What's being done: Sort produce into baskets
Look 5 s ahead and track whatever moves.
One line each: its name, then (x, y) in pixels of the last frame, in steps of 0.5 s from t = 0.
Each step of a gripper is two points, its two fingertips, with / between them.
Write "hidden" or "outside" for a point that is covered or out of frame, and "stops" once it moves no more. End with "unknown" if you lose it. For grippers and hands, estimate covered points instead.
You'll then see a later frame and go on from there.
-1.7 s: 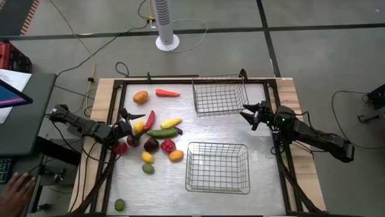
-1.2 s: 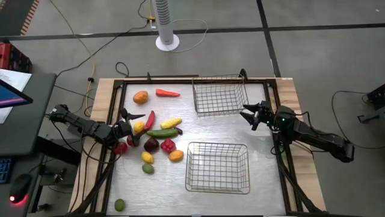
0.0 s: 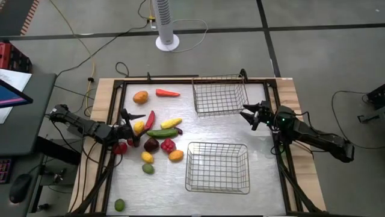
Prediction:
orange-brown potato: (141, 97) (141, 97) (141, 97) (141, 97) (141, 97) (141, 97) (141, 97) (141, 96) (153, 93) (173, 87) (191, 87)
robot's left gripper: (146, 116)/(150, 127) (141, 128)/(141, 143) (148, 131)/(144, 143) (147, 109)/(152, 118) (146, 96)/(154, 103) (142, 90)/(150, 97) (136, 93)/(145, 102) (137, 95)/(142, 101) (150, 85)/(155, 92) (171, 83)/(176, 90) (192, 83)/(196, 91)
robot's right gripper: (240, 113)/(244, 107) (241, 111)/(245, 105) (241, 110)/(245, 103) (239, 111)/(243, 103) (233, 115)/(236, 106) (231, 123)/(232, 113) (231, 123)/(232, 113) (231, 124)/(232, 114) (229, 115)/(232, 104) (221, 113)/(224, 102) (225, 115)/(228, 104)

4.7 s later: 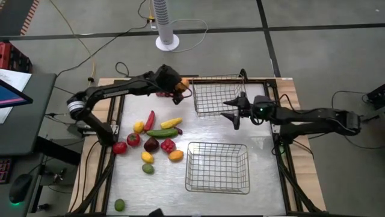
orange-brown potato: (182, 85) (198, 89) (221, 101) (230, 103) stops
orange carrot: (167, 93) (167, 93) (167, 93) (167, 93) (167, 93) (167, 94) (173, 83) (200, 86) (215, 91) (213, 106) (213, 106)
robot's left gripper: (180, 83)/(184, 90) (200, 85)/(204, 93) (191, 78)/(195, 91) (169, 82)/(172, 92) (163, 87)/(165, 95) (158, 94)/(159, 99) (161, 82)/(162, 87) (194, 87)/(195, 92) (202, 86)/(204, 96) (183, 106)/(184, 116) (173, 116)/(176, 124)
robot's right gripper: (221, 114)/(224, 103) (226, 114)/(228, 104) (227, 119)/(228, 108) (227, 120)/(229, 108) (227, 120)/(229, 108) (227, 119)/(229, 108) (227, 119)/(229, 108) (227, 118)/(229, 107) (227, 120)/(229, 109) stops

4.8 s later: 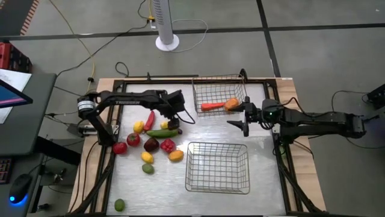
yellow corn cob: (171, 123) (171, 123) (182, 109) (193, 95) (203, 85) (210, 89) (217, 93) stops
green cucumber: (162, 133) (162, 133) (162, 133) (162, 133) (162, 133) (162, 133) (162, 133) (162, 133) (160, 132) (170, 122) (186, 106)
robot's left gripper: (175, 113)/(177, 122) (172, 117)/(175, 126) (170, 118)/(171, 123) (177, 98)/(178, 103) (203, 80)/(205, 85) (192, 88)/(195, 98) (171, 119)/(174, 129) (172, 127)/(175, 135) (170, 128)/(173, 134) (174, 110)/(176, 115) (199, 78)/(201, 84)

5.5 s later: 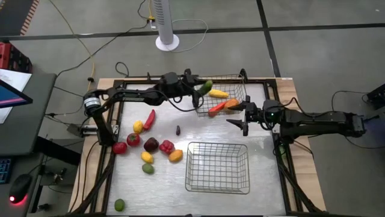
green cucumber: (202, 90) (210, 99) stops
small purple eggplant: (178, 130) (178, 130) hidden hidden hidden hidden hidden (206, 95) (207, 97) (208, 102) (209, 104)
robot's left gripper: (208, 81)/(210, 88) (193, 89)/(196, 99) (178, 117)/(182, 126) (176, 126)/(182, 133) (173, 125)/(178, 133) (176, 126)/(178, 128) (177, 121)/(177, 121) (193, 100)/(193, 100) (202, 96)/(204, 100) (173, 102)/(177, 109) (148, 117)/(154, 122)

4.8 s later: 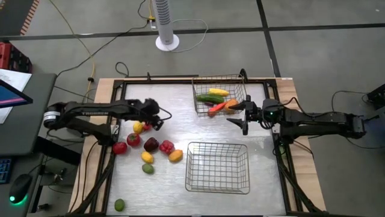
red chili pepper: (150, 120) (150, 120) hidden (191, 93) (199, 98) (207, 103) stops
red bell pepper: (167, 147) (167, 147) (167, 147) (167, 147) (167, 147) (167, 147) (167, 147) hidden (171, 136) (179, 109) (188, 98)
robot's left gripper: (153, 114)/(158, 118) (145, 120)/(152, 126) (166, 108)/(168, 110) (204, 89)/(206, 93) (205, 96)/(208, 103) (186, 116)/(188, 126) (172, 139)/(175, 152) (170, 143)/(167, 156) (167, 140)/(165, 149) (174, 110)/(174, 118) (196, 81)/(198, 90)

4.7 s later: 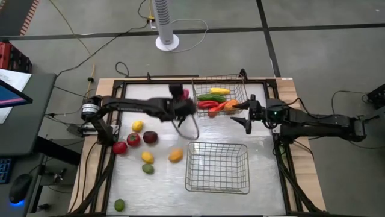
red bell pepper: (183, 95) (193, 100) (202, 105) (205, 106) stops
dark maroon apple: (150, 137) (150, 138) (150, 139) (150, 140) hidden hidden hidden (151, 141) hidden hidden (198, 148)
robot's left gripper: (182, 91)/(183, 99) (199, 82)/(203, 94) (193, 92)/(196, 107) (172, 118)/(177, 131) (163, 131)/(168, 143) (147, 131)/(155, 142) (140, 135)/(150, 144) (146, 136)/(155, 145) (149, 133)/(155, 141) (177, 123)/(181, 133) (199, 147)/(199, 157)
robot's right gripper: (231, 118)/(233, 107) (231, 118)/(234, 107) (231, 118)/(234, 108) (231, 120)/(232, 109) (228, 121)/(230, 110) (225, 122)/(227, 111) (225, 122)/(227, 111) (225, 123)/(226, 112) (225, 123)/(226, 112) (226, 121)/(228, 111) (233, 117)/(236, 107)

